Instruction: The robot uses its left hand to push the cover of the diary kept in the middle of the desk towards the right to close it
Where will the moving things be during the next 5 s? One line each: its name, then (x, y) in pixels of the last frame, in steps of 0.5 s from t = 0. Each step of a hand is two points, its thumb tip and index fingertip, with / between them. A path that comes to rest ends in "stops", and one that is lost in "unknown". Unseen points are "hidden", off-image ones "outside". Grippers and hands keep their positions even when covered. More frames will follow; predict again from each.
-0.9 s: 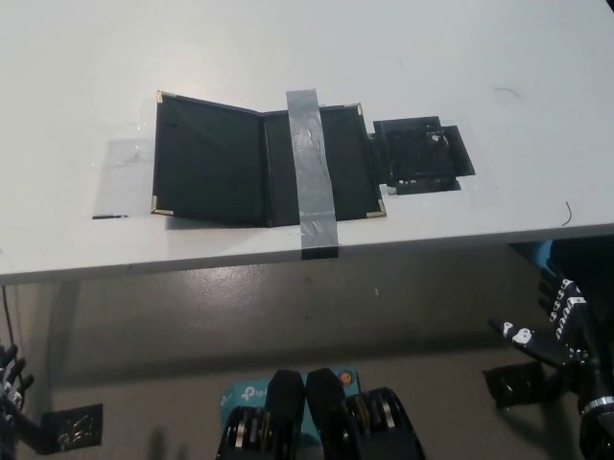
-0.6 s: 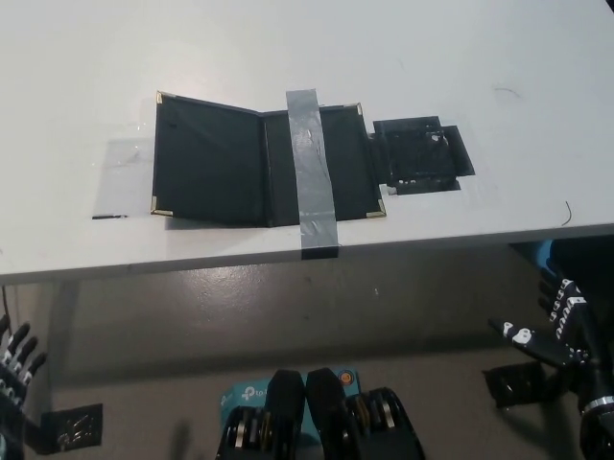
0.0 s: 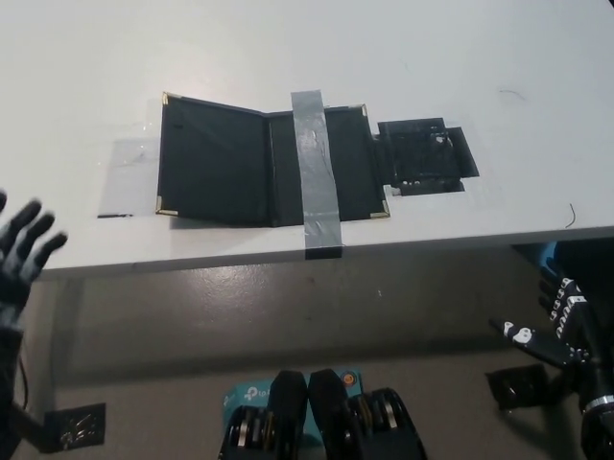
black diary with gold corners: (268, 163) (268, 163) (268, 163) (268, 163) (268, 163) (269, 161) (275, 156) (299, 151) (321, 156) (327, 161) (327, 161)
left robot hand: (0, 225)/(2, 195) (0, 101)/(28, 82) (19, 121)/(88, 123) (17, 162)/(83, 164) (46, 168)/(109, 171) (99, 172)/(160, 172) (157, 161)/(208, 167) (227, 154)/(241, 163) (312, 185)/(286, 168) (371, 233)/(326, 183) (360, 259)/(329, 188)
right robot hand: (492, 322)/(549, 261) (490, 328)/(547, 264) (492, 333)/(546, 271) (490, 337)/(545, 273) (486, 339)/(540, 273) (484, 338)/(537, 271) (482, 337)/(535, 269) (480, 338)/(532, 269) (473, 341)/(523, 271) (455, 347)/(501, 273) (447, 352)/(488, 279)

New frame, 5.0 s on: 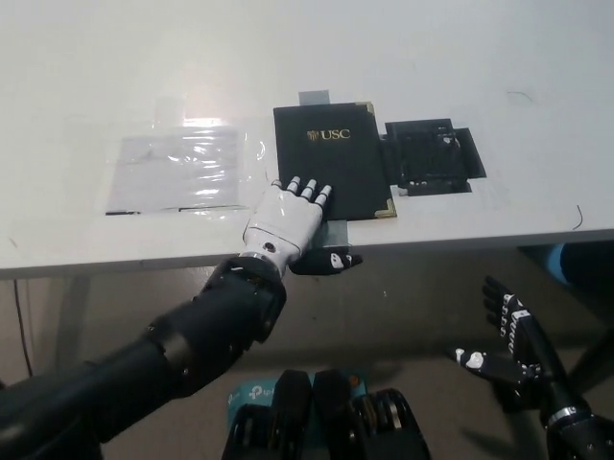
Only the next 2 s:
left robot hand: (360, 259)/(329, 188) (355, 239)/(313, 176) (320, 197)/(288, 168) (248, 184)/(239, 180) (174, 200)/(190, 206)
right robot hand: (447, 352)/(488, 279) (447, 356)/(494, 284) (448, 360)/(493, 290) (448, 366)/(493, 297) (449, 369)/(494, 301)

